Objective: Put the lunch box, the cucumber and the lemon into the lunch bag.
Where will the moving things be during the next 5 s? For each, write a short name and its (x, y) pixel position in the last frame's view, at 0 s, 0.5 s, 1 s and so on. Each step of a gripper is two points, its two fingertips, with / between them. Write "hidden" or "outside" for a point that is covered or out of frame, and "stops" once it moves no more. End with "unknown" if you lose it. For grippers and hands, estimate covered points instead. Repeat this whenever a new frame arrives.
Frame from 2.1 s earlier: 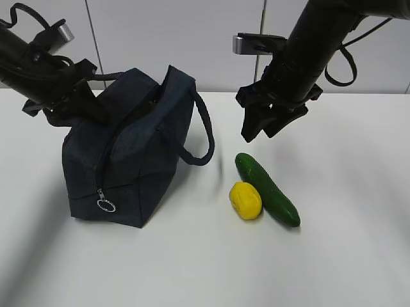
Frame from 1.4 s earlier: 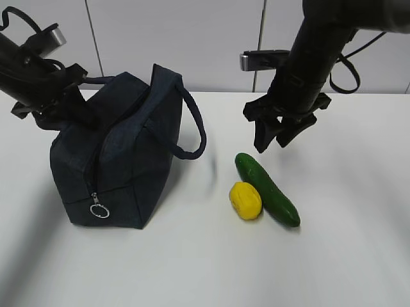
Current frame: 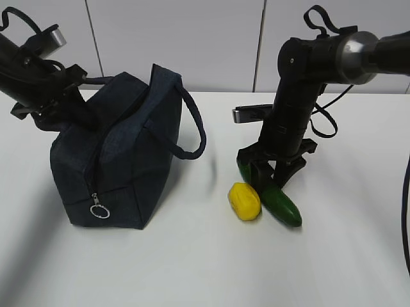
dark blue lunch bag: (117, 148) (117, 148) (117, 148) (117, 148) (117, 148) (118, 148) (120, 146) (123, 144) (132, 141) (138, 141) (139, 141)
green cucumber: (269, 190) (268, 190) (266, 190) (267, 187) (263, 151) (214, 104) (180, 55) (153, 53) (143, 91) (154, 120) hidden
robot's left gripper: (97, 130)/(98, 129) (97, 130)/(98, 129) (97, 130)/(98, 129) (97, 130)/(98, 129) (97, 130)/(98, 129) (99, 123)/(100, 123) (105, 112)/(106, 111) (112, 102)/(112, 102) (120, 93)/(121, 93) (126, 85)/(127, 84) (127, 85)/(127, 84)
robot's right gripper: (255, 192)/(274, 188) (252, 192)/(271, 188) (251, 194)/(271, 191) (254, 192)/(271, 188) (250, 153)/(268, 150) (201, 103)/(219, 109) (166, 50)/(182, 66) (149, 38)/(162, 59) (133, 79)/(145, 97) (146, 119)/(161, 132) (142, 116)/(164, 136)

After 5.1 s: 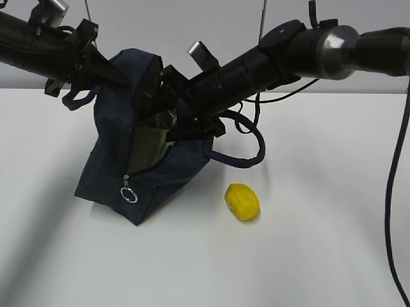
dark blue lunch bag: (139, 141) (138, 140) (134, 140) (129, 142) (125, 144) (124, 146) (120, 147) (117, 147) stops
yellow lemon: (242, 202) (242, 202) (242, 202) (242, 202) (242, 202) (242, 202) (242, 202) (243, 202) (243, 202) (245, 199) (248, 194)
robot's left gripper: (127, 84)/(127, 84) (127, 84)/(127, 84) (121, 96)/(122, 95) (117, 102)/(118, 102) (114, 108)/(114, 108) (113, 113)/(114, 113) (106, 119)/(107, 118) (102, 122)/(103, 122) stops
robot's right gripper: (142, 117)/(164, 136) (137, 101)/(160, 121) (171, 81)/(198, 92) (203, 80)/(234, 86) (237, 145)/(267, 143) (253, 179)/(283, 173) (237, 199)/(266, 189) (226, 201)/(254, 193) (227, 213)/(255, 205) (229, 214)/(253, 207) (233, 215)/(252, 209)

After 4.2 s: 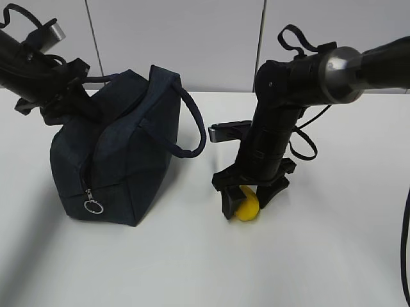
dark blue lunch bag: (117, 147) (117, 147) (117, 147) (117, 147) (121, 145) (153, 140) (157, 139) (157, 139) (154, 140) (133, 147) (120, 151)
green cucumber: hidden hidden hidden hidden hidden (168, 148) (167, 156) (167, 157) (167, 157) hidden hidden
yellow lemon: (243, 203) (246, 197) (249, 192) (252, 186) (196, 107) (174, 77) (172, 105) (165, 129) (182, 130) hidden hidden
robot's left gripper: (101, 122)/(102, 121) (101, 122)/(102, 121) (101, 122)/(102, 121) (101, 122)/(102, 121) (109, 117)/(110, 117) (137, 76)/(137, 75) (138, 75)/(138, 74) (138, 75)/(138, 74) (138, 75)/(138, 74) (122, 104)/(123, 103) (104, 120)/(104, 119)
robot's right gripper: (227, 214)/(255, 206) (232, 213)/(251, 207) (240, 224)/(259, 218) (240, 201)/(260, 195) (180, 116)/(201, 119) (157, 72)/(178, 80) (154, 104)/(174, 112) (149, 103)/(178, 114) (169, 93)/(194, 104) (211, 87)/(237, 92) (178, 93)/(207, 100)

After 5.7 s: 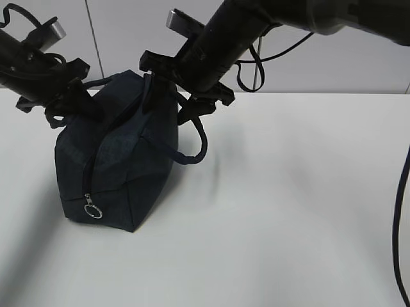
dark blue lunch bag: (117, 152) (116, 152) (117, 152) (148, 137) (178, 127) (186, 130) stops
green cucumber: hidden hidden (131, 131) (142, 133) hidden hidden hidden hidden hidden hidden hidden
robot's left gripper: (102, 120)/(103, 119) (102, 120)/(103, 119) (105, 118)/(106, 118) (142, 104)/(142, 104) (163, 95)/(163, 94) (173, 98)/(173, 98) (167, 101)/(175, 92) (164, 97)/(178, 80) (134, 94)/(144, 73) (106, 98)/(117, 84) (76, 89)/(88, 81)
robot's right gripper: (146, 109)/(175, 120) (145, 118)/(168, 127) (160, 125)/(160, 125) (187, 104)/(188, 104) (210, 91)/(211, 91) (214, 99)/(214, 99) (211, 99)/(220, 98) (194, 85)/(220, 87) (194, 66)/(221, 67) (197, 26)/(225, 26) (220, 12)/(253, 4)

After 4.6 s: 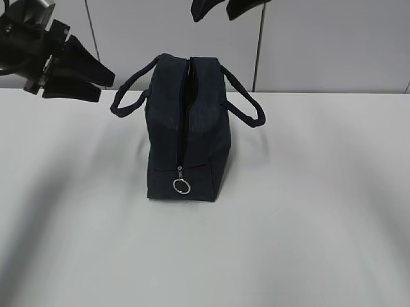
robot's left gripper: (102, 98)/(113, 85) (75, 88)/(87, 79) (66, 76)/(78, 68) (58, 63)/(71, 54) (49, 47)/(62, 37) stops
robot's right gripper: (197, 18)/(227, 18) (226, 16)/(259, 8) (274, 43)/(310, 31) (307, 134)/(340, 117) (286, 157)/(317, 142) (221, 203)/(245, 180) (198, 212)/(219, 192) (182, 204)/(202, 187) (175, 200)/(194, 183) (171, 194)/(190, 178) (165, 199)/(185, 184)

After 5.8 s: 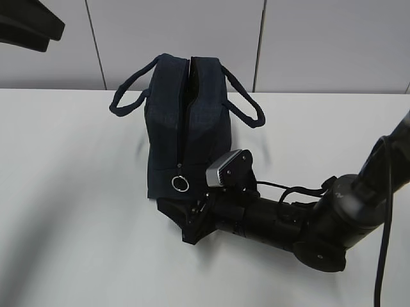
robot's left gripper: (49, 46)/(60, 36) (49, 45)/(60, 36) (49, 45)/(60, 37) (49, 45)/(60, 37) (50, 45)/(59, 37) (40, 58)/(51, 52) (56, 86)/(68, 86) (50, 89)/(62, 90) (76, 103)/(90, 106) (115, 135)/(130, 140) (139, 148)/(155, 154)
robot's right gripper: (161, 202)/(180, 186) (161, 200)/(180, 185) (169, 191)/(182, 182) (177, 184)/(180, 181) (181, 186)/(181, 186) (176, 179)/(176, 179) (175, 165)/(175, 165) (176, 148)/(176, 148) (183, 132)/(183, 132) (189, 131)/(189, 131) (191, 141)/(191, 141)

